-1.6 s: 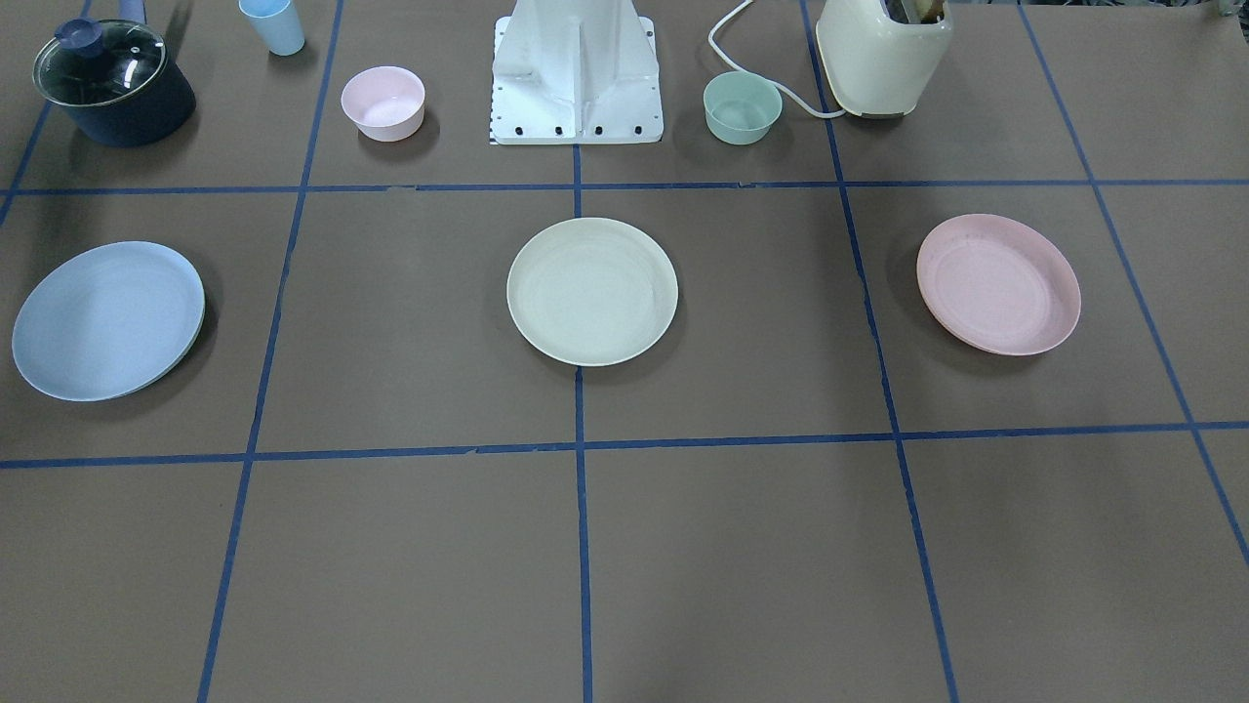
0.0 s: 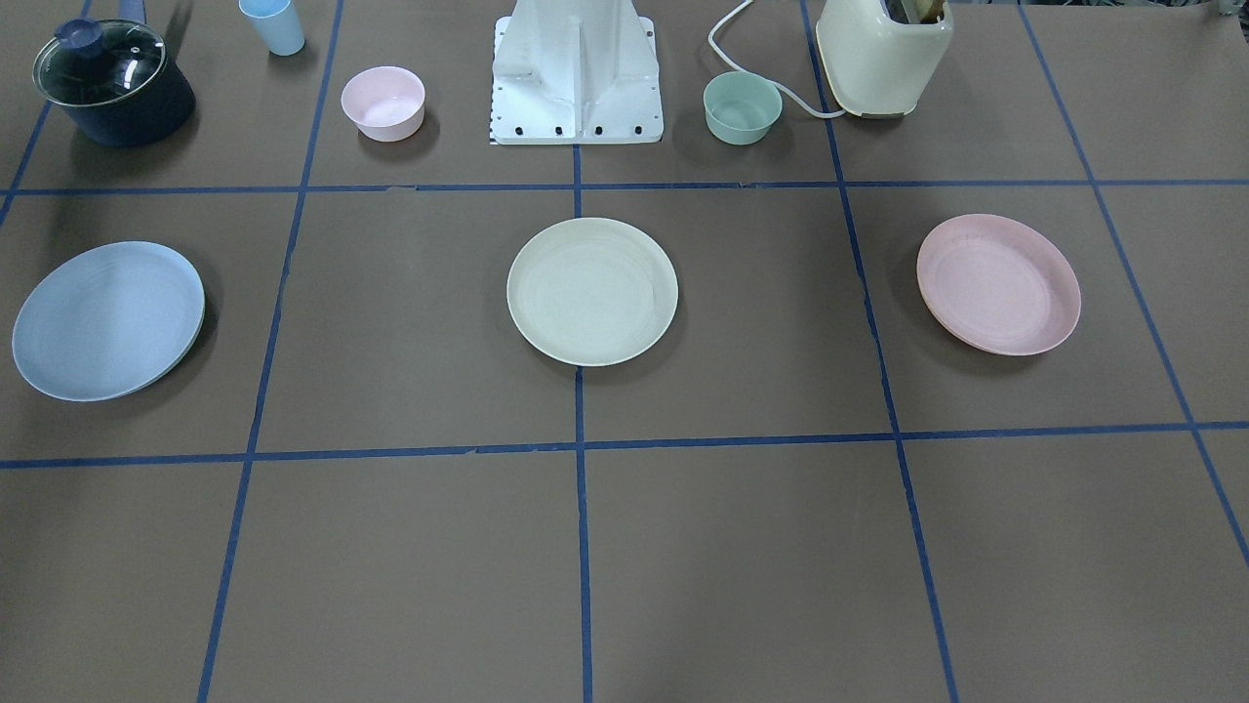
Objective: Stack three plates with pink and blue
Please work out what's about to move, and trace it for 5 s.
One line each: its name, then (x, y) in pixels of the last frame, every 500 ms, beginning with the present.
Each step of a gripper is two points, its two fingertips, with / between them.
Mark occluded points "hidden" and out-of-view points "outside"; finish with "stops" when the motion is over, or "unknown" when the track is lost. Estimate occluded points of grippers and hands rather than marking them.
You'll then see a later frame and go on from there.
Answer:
pink plate: (997, 283) (997, 283) (997, 283) (997, 283) (997, 283) (992, 281) (964, 275) (904, 267) (805, 267) (682, 273) (599, 281)
robot's left gripper: outside outside (1246, 307)/(1176, 288) (1151, 308)/(1091, 290) (1111, 307)/(1054, 287) (1083, 307)/(1043, 293) (1049, 297)/(1046, 295) (1009, 292)/(1006, 290) (867, 281)/(864, 279) (718, 272)/(716, 271) (688, 286)/(684, 285)

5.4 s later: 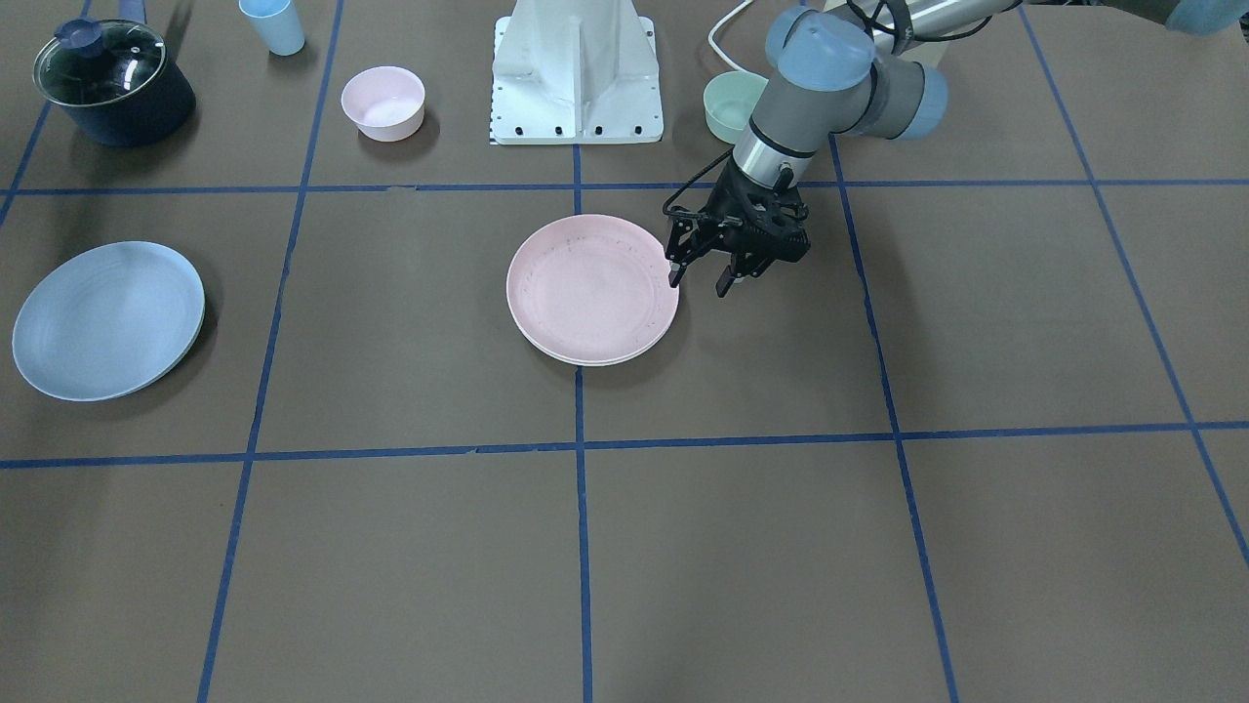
blue plate: (107, 320) (107, 320) (107, 320) (112, 322) (141, 334) (221, 340) (362, 341) (460, 331) (511, 308) (562, 286) (595, 271)
robot's left gripper: (717, 293)/(677, 285) (879, 336)/(810, 311) (974, 350)/(900, 322) (978, 349)/(903, 321) (977, 347)/(902, 319) (995, 340)/(920, 311) (1139, 338)/(1054, 303) outside/(1246, 288) outside outside outside
robot's right gripper: outside (6, 285)/outside (52, 303)/outside (59, 312)/(24, 321) (61, 330)/(58, 331) (82, 365)/(78, 366) (219, 359)/(216, 360) (420, 304)/(417, 304) (496, 261)/(494, 262) (517, 261)/(513, 262) (523, 282)/(463, 292)

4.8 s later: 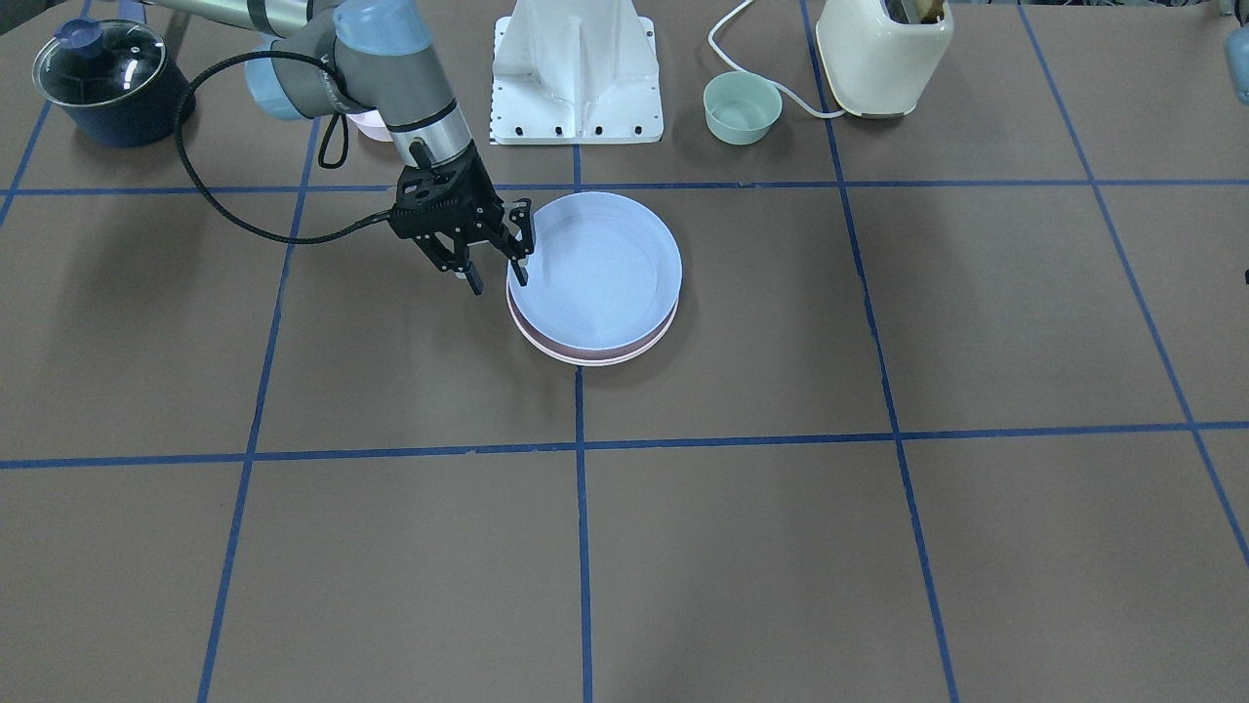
robot's right gripper: (525, 275)/(485, 283) (473, 310)/(398, 320) (235, 352)/(142, 373) outside outside stops

